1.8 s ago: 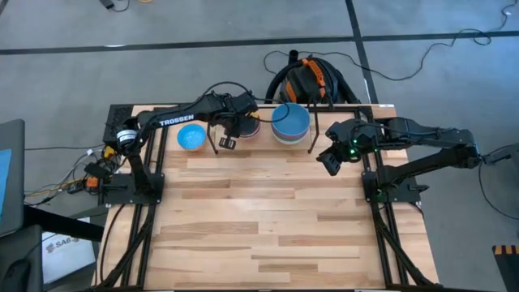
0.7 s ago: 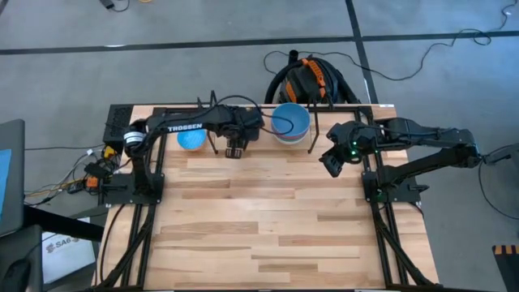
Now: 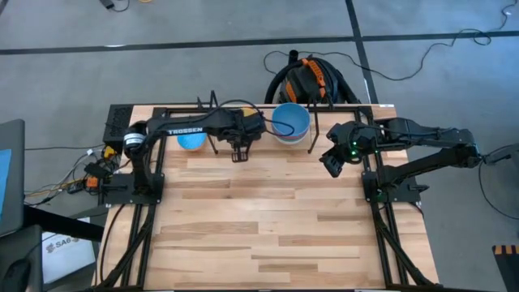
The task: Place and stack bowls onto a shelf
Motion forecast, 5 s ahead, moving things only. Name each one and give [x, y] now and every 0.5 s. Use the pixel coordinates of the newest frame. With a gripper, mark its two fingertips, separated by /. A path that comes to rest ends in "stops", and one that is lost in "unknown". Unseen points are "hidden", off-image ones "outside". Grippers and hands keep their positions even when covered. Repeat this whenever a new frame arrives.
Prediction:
small light blue bowl: [191, 136] [191, 136] [191, 136] [191, 136] [191, 136] [191, 136] [191, 136] [193, 134] [200, 124] [212, 109] [228, 102]
robot's left gripper: [242, 138]/[242, 139] [244, 140]/[244, 140] [245, 140]/[245, 141] [235, 128]/[235, 128] [195, 133]/[199, 139] [172, 139]/[181, 142] [174, 137]/[181, 138] [181, 137]/[182, 137] [179, 128]/[179, 128] [176, 101]/[176, 101] [221, 99]/[221, 99]
robot's right gripper: [320, 161]/[322, 157] [320, 162]/[322, 157] [319, 162]/[322, 157] [316, 158]/[319, 154] [314, 148]/[318, 144] [308, 136]/[312, 132] [305, 134]/[308, 130] [308, 129]/[311, 125] [307, 129]/[310, 124] [301, 135]/[304, 131] [300, 128]/[302, 125]

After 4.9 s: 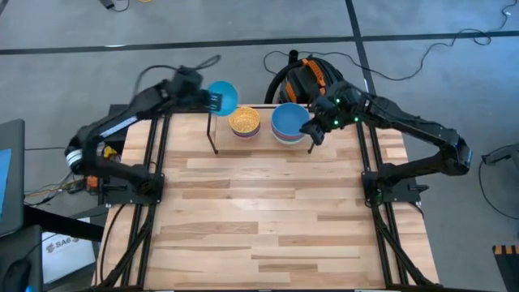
small light blue bowl: [221, 98] [245, 113] [242, 116] stops
robot's left gripper: [210, 94]/[210, 94] [235, 107]/[235, 107] [232, 110]/[233, 110] [230, 107]/[235, 109] [249, 91]/[253, 95] [245, 152]/[245, 152] [226, 159]/[226, 159] [215, 170]/[215, 170] [200, 170]/[200, 170] [201, 170]/[201, 170] [204, 176]/[204, 176]
robot's right gripper: [299, 131]/[301, 127] [303, 126]/[306, 122] [304, 128]/[307, 124] [305, 129]/[308, 125] [309, 123]/[309, 121] [308, 156]/[308, 156] [338, 154]/[338, 154] [340, 161]/[340, 161] [339, 163]/[339, 163] [331, 167]/[331, 167] [330, 168]/[330, 168]

